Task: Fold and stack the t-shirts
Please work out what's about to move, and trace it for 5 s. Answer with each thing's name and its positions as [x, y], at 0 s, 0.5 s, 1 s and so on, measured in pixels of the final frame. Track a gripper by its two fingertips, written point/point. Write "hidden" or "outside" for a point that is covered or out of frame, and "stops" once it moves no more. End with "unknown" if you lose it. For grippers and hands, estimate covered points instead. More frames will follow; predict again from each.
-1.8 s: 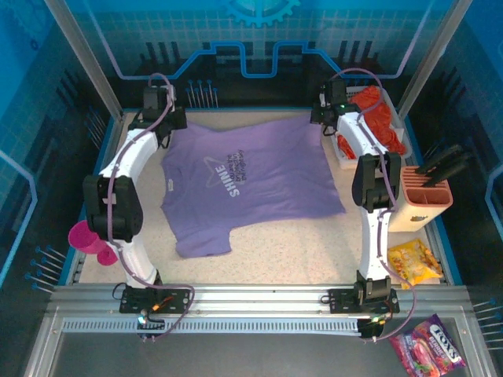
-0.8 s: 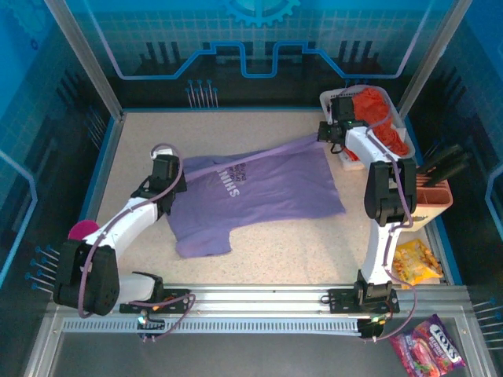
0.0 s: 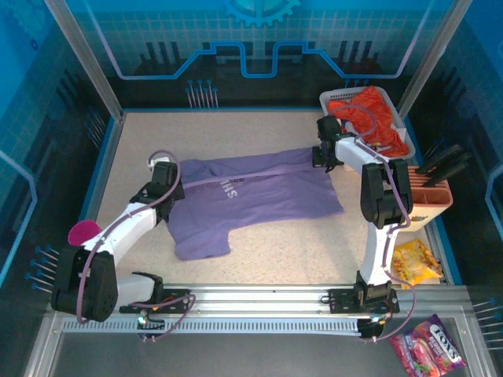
robot's left gripper: [164, 182]/[164, 182] [156, 197]/[174, 195] [182, 169]/[197, 168] [189, 175]/[200, 173] [195, 174]/[204, 172] [197, 177]/[202, 176] [198, 174]/[198, 174] [192, 179]/[203, 175] [200, 180]/[205, 179] [202, 181]/[202, 181] [210, 196]/[211, 196]
robot's right gripper: [325, 160]/[325, 160] [319, 165]/[333, 167] [306, 158]/[331, 161] [305, 162]/[329, 165] [305, 161]/[329, 164] stops

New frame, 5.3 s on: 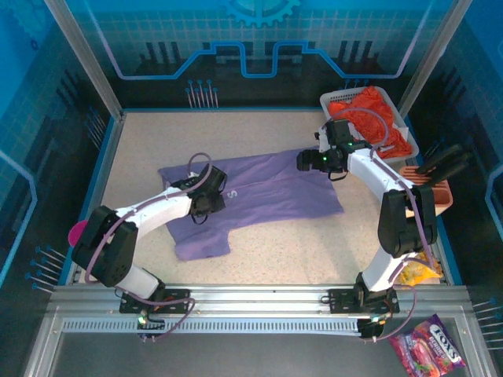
robot's left gripper: [208, 203]/[215, 201] [188, 190]/[203, 185] [180, 198]/[191, 195] [173, 201]/[187, 196] [177, 206]/[185, 203] [173, 200]/[184, 196] [178, 201]/[181, 200] [186, 201]/[187, 200] [178, 216]/[193, 216] [200, 193]/[212, 190] [202, 198]/[214, 193]

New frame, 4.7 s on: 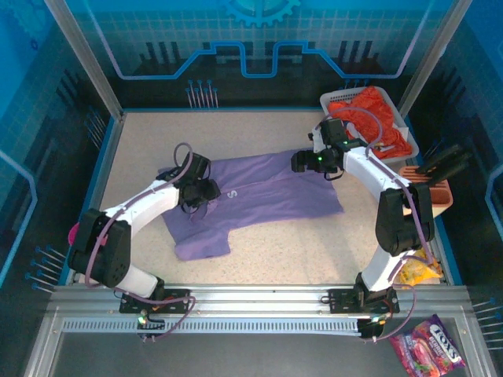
purple t-shirt: [244, 196] [244, 196] [245, 197] [249, 202] [249, 202] [249, 202] [249, 202] [249, 202] [249, 202] [247, 201] [237, 187]
robot's left gripper: [202, 195]/[213, 191] [206, 196]/[216, 192] [227, 202]/[240, 199] [224, 202]/[247, 203] [198, 187]/[219, 183] [213, 201]/[231, 197] [221, 208]/[239, 207] [197, 219]/[212, 215] [190, 182]/[204, 176] [182, 180]/[195, 174] [179, 156]/[193, 151]
robot's right gripper: [296, 163]/[318, 165] [296, 163]/[318, 165] [296, 164]/[318, 166] [296, 164]/[318, 166] [295, 165]/[317, 167] [295, 166]/[318, 168] [295, 166]/[318, 168] [292, 167]/[313, 168] [285, 156]/[304, 158] [280, 160]/[298, 163] [280, 152]/[298, 156]

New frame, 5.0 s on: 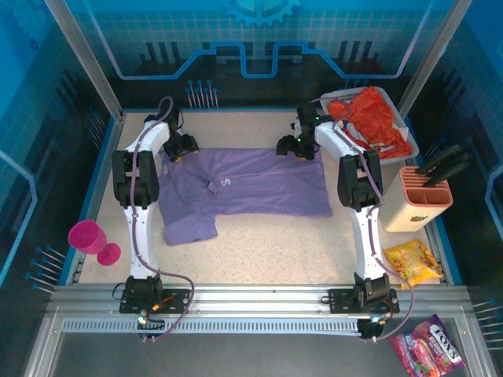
purple t-shirt: [237, 187] [236, 185] [236, 185] [236, 185] [236, 185] [236, 185] [236, 184] [238, 183] [239, 177] [241, 171] [241, 170]
robot's left gripper: [179, 156]/[193, 151] [171, 148]/[189, 142] [161, 208]/[180, 199] [150, 228]/[168, 219] [159, 238]/[174, 231] [162, 236]/[174, 230] [168, 232]/[168, 232] [168, 219]/[168, 219] [172, 189]/[172, 189] [171, 167]/[171, 167] [173, 162]/[173, 162]
robot's right gripper: [280, 152]/[298, 156] [282, 147]/[301, 151] [299, 166]/[321, 171] [313, 191]/[330, 196] [321, 206]/[335, 211] [319, 207]/[329, 212] [322, 210]/[327, 213] [328, 208]/[329, 208] [327, 185]/[327, 185] [324, 172]/[324, 173] [323, 163]/[323, 163]

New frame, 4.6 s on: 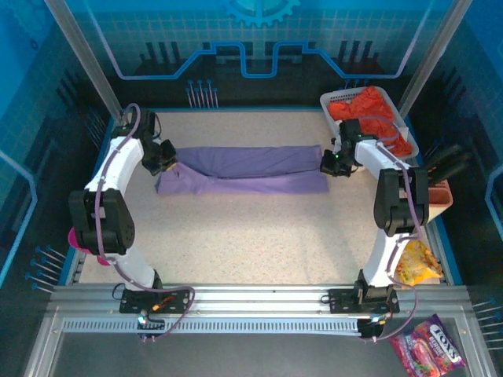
robot's left gripper: [171, 163]/[171, 163] [173, 163]/[173, 163] [171, 159]/[181, 152] [172, 169]/[185, 158] [195, 197]/[202, 188] [196, 187]/[202, 178] [198, 180]/[200, 177] [198, 166]/[199, 166] [203, 156]/[203, 156] [205, 153]/[205, 153] [193, 153]/[210, 151]
robot's right gripper: [324, 170]/[324, 170] [323, 163]/[323, 163] [313, 160]/[329, 168] [304, 158]/[322, 165] [305, 163]/[323, 169] [306, 167]/[323, 172] stops

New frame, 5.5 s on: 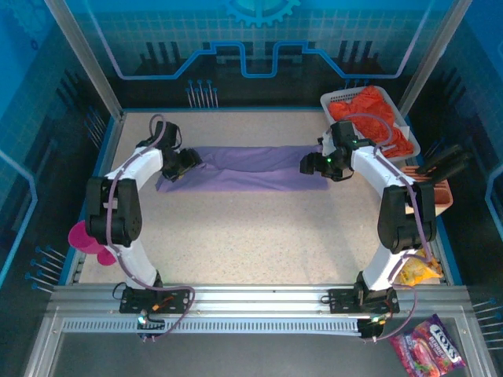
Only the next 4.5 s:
purple t-shirt: [241, 169] [241, 169] [241, 169] [241, 169] [241, 169] [243, 164] [248, 170] [253, 179] stops
robot's left gripper: [181, 171]/[196, 163] [189, 166]/[202, 156] [191, 149]/[203, 139] [183, 154]/[195, 145] [185, 166]/[196, 156] [187, 160]/[197, 149] [196, 145]/[208, 137] [200, 141]/[213, 133] [195, 152]/[208, 142] [210, 173]/[221, 163]
robot's right gripper: [303, 168]/[320, 173] [303, 168]/[320, 173] [302, 168]/[320, 173] [303, 169]/[320, 174] [280, 159]/[298, 164] [282, 159]/[297, 168] [283, 177]/[297, 187] [272, 200]/[288, 209] [288, 176]/[310, 184] [290, 188]/[310, 194]

